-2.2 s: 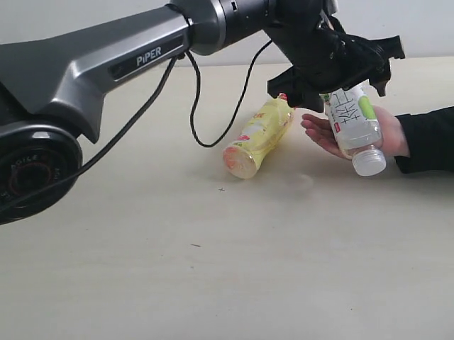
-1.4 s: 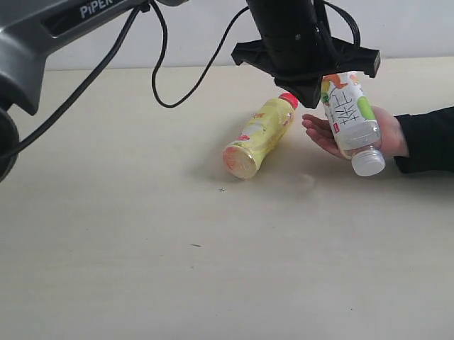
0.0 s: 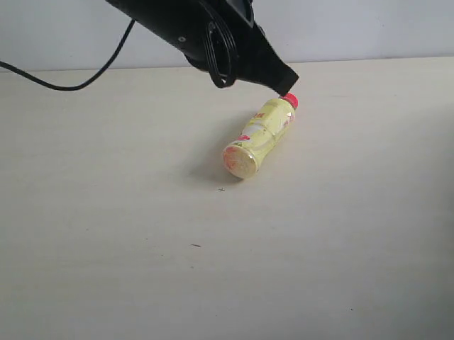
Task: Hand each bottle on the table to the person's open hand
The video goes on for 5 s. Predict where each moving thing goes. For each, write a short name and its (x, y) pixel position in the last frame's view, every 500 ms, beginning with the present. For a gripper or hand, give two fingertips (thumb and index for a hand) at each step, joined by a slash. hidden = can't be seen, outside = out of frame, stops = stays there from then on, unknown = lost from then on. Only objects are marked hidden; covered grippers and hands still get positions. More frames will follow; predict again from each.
yellow bottle with red cap: (260, 136) (260, 136) (260, 136) (260, 136) (260, 136) (260, 136) (260, 136) (260, 136) (260, 136) (258, 125) (256, 115)
person's hand: outside outside outside outside (335, 96)/(316, 100) (319, 106)/(295, 109) (319, 111)/(294, 118) (321, 116)/(296, 127) (322, 120)/(297, 136) stops
robot's left gripper: (271, 83)/(272, 83) (277, 73)/(278, 73) (292, 56)/(293, 56) (303, 50)/(304, 50) (305, 48)/(306, 48) (312, 18)/(313, 19) (253, 76)/(306, 111) (248, 112)/(296, 148) (243, 135)/(289, 171) (252, 143)/(279, 165) (245, 129)/(274, 149)

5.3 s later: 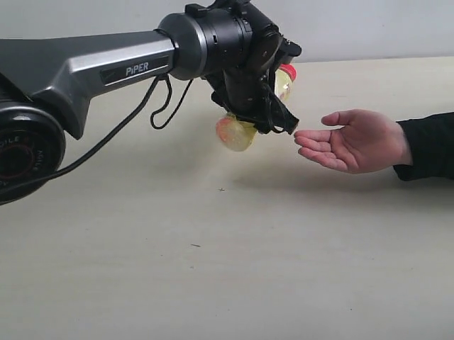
yellow bottle with red cap: (255, 108) (283, 103) (321, 106) (347, 116) (345, 131) (344, 142) (350, 138) (357, 135) hidden hidden hidden
person's hand: (322, 120)/(295, 134) (324, 119)/(298, 133) (325, 117)/(297, 130) (324, 117)/(296, 130) (325, 123)/(298, 135) (326, 125)/(301, 137) (334, 115)/(308, 126) (342, 105)/(315, 115) (444, 67)/(438, 89) outside outside
robot's left gripper: (245, 117)/(275, 137) (253, 101)/(290, 121) (299, 125)/(348, 135) (342, 151)/(395, 146) (344, 166)/(395, 159) (331, 165)/(413, 160) (326, 146)/(414, 147) (348, 104)/(448, 121) (364, 88)/(365, 89) (198, 74)/(199, 75) outside

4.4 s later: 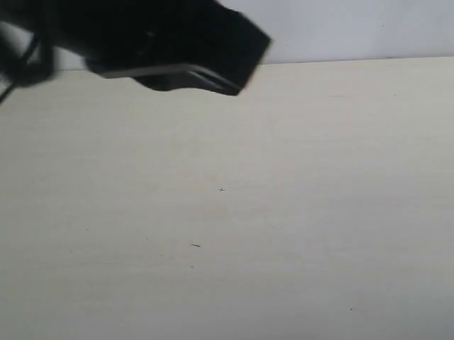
robot's left gripper: (246, 88)/(247, 89) outside outside outside outside outside outside outside outside outside outside

